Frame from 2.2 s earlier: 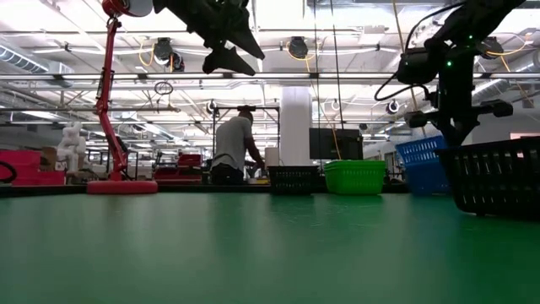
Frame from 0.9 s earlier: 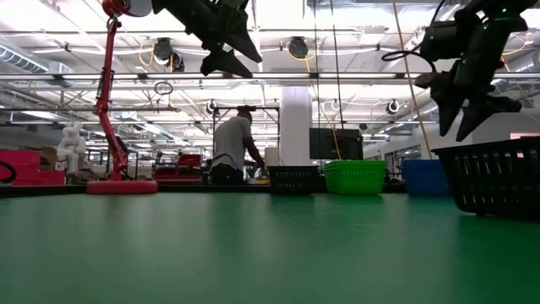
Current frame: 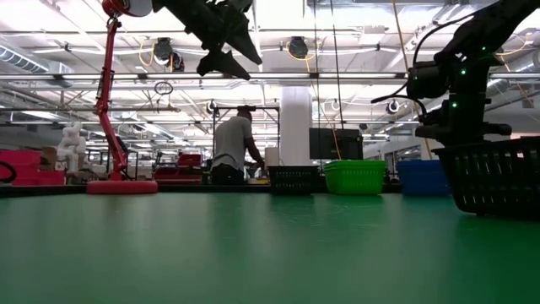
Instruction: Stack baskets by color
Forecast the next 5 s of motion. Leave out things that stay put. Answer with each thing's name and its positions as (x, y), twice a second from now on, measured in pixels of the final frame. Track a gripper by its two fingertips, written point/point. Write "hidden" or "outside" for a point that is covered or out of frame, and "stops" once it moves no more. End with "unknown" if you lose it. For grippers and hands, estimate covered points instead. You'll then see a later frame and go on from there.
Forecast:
stack of blue plastic baskets: (429, 180) (418, 180) stops
black plastic basket: (499, 177) (499, 177) (499, 177) (499, 177) (499, 177) (499, 177) (499, 177) (499, 177) (499, 177) (499, 177) (473, 159)
robot's left gripper: (251, 78)/(262, 64) (252, 76)/(264, 61) (251, 75)/(264, 61) (254, 70)/(267, 55) (261, 56)/(273, 35) (262, 52)/(273, 29) (267, 36)/(275, 10) (335, 18)/outside (390, 58)/(426, 27) (437, 109)/(479, 81) (464, 164)/(488, 154)
robot's right gripper: (459, 178)/(460, 178) (454, 174)/(454, 174) (444, 172)/(444, 172) (457, 180)/(457, 180) (442, 179)/(442, 179) (439, 174)/(439, 174) (458, 140)/(458, 140) (439, 70)/(439, 70) (439, 43)/(439, 43) stops

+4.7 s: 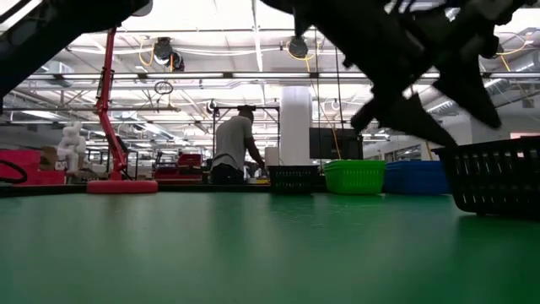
black plastic basket: (499, 177) (455, 147) (410, 117) (365, 87) (320, 98) (300, 122) (294, 148) (290, 168) (289, 177) stops
robot's left gripper: (455, 138)/(496, 116) (470, 163)/(474, 161) (432, 128)/(433, 127) (339, 81)/(339, 81) (287, 93)/(287, 93) (275, 113)/(276, 113) (271, 142)/(272, 142) (267, 154)/(272, 153) (269, 129)/(280, 124) (270, 43)/(275, 40) (271, 9)/(272, 9)
robot's right gripper: (436, 46)/(436, 46) (436, 46)/(436, 46) (436, 45)/(436, 45) (430, 41)/(430, 41) (427, 42)/(427, 42) (425, 45)/(425, 45) (420, 39)/(420, 39) (416, 37)/(416, 37) (401, 27)/(401, 27) (379, 12)/(379, 12) outside

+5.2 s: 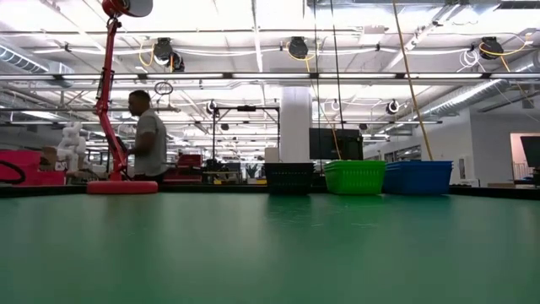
robot's left gripper: outside outside (142, 4)/(142, 3) (126, 46)/(125, 46) (116, 79)/(114, 78) (115, 73)/(115, 73) (120, 65)/(119, 65) (124, 66)/(124, 65) (135, 76)/(135, 76) (131, 73)/(130, 73) (122, 65)/(122, 65)
robot's right gripper: outside outside outside (417, 28)/(417, 28) (422, 53)/(422, 53) (429, 61)/(429, 61) (435, 53)/(435, 53) (434, 68)/(434, 68) stops

